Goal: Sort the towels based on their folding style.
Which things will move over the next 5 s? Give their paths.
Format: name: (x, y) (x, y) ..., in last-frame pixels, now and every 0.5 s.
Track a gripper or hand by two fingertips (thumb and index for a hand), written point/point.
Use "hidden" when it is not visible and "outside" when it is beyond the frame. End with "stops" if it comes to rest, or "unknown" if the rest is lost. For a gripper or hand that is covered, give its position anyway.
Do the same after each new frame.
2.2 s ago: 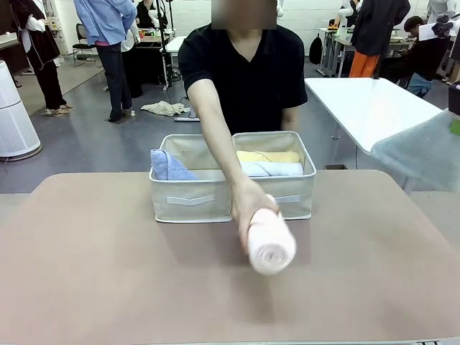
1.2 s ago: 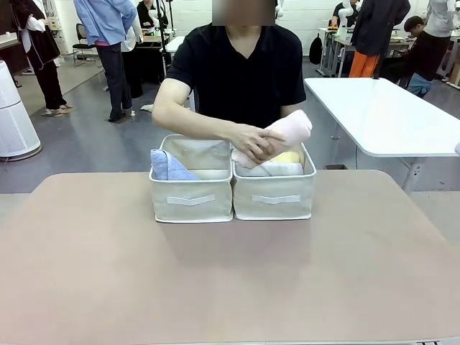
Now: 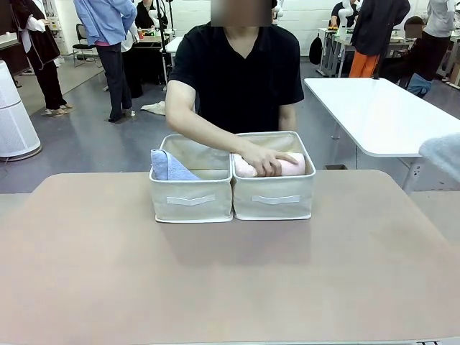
teal triangular folded towel: (454, 155) (424, 144) (405, 141) (383, 126) (326, 92) (253, 94) (242, 98) (239, 98) (215, 110) (212, 127) (209, 140)
human hand: (279, 155)/(298, 163) (259, 139)/(275, 137) outside outside outside outside outside outside outside outside outside
robot's right gripper: outside (459, 124)/(451, 128) (432, 123)/(424, 127) (433, 122)/(425, 126) (370, 69)/(365, 76) (277, 69)/(276, 75) (254, 76)/(253, 81) (256, 75)/(254, 80) (231, 88)/(230, 93) (228, 105)/(227, 109) (222, 123)/(221, 126)

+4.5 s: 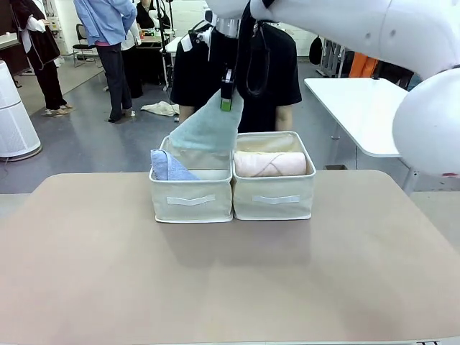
teal triangular folded towel: (212, 127) (209, 140) (206, 146) (205, 148) (205, 152) (203, 150) (201, 149) (201, 149) (201, 154) (203, 155) (206, 161)
robot's right gripper: (228, 105)/(227, 109) (222, 123)/(221, 126) (219, 126)/(217, 129) (217, 127)/(216, 130) (218, 132)/(217, 136) (211, 127)/(210, 131) (211, 128)/(211, 132) (211, 128)/(211, 132) (210, 134)/(210, 138) (212, 135)/(212, 139) (214, 144)/(214, 148)

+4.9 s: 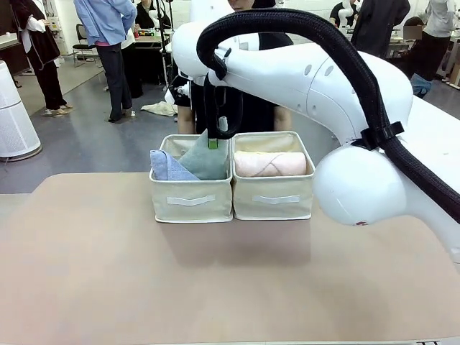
robot's right gripper: (214, 142)/(214, 146) (214, 150)/(214, 153) (214, 150)/(214, 154) (214, 156)/(214, 159) (213, 147)/(213, 161) (211, 149)/(212, 161) (211, 146)/(212, 160) (205, 120)/(205, 135) (233, 74)/(227, 87) (254, 67)/(246, 78) (284, 89)/(273, 103)

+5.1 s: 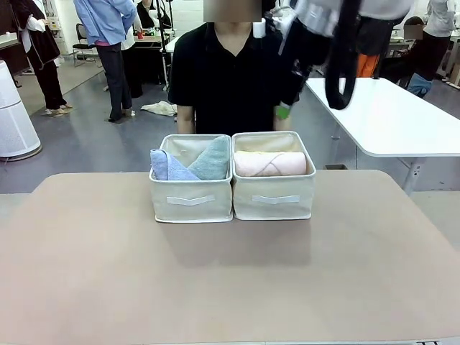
robot's right gripper: (291, 97)/(280, 112) (311, 109)/(303, 127) (309, 106)/(301, 124) (309, 106)/(301, 124) (387, 50)/(381, 64) (451, 69)/outside outside outside stops

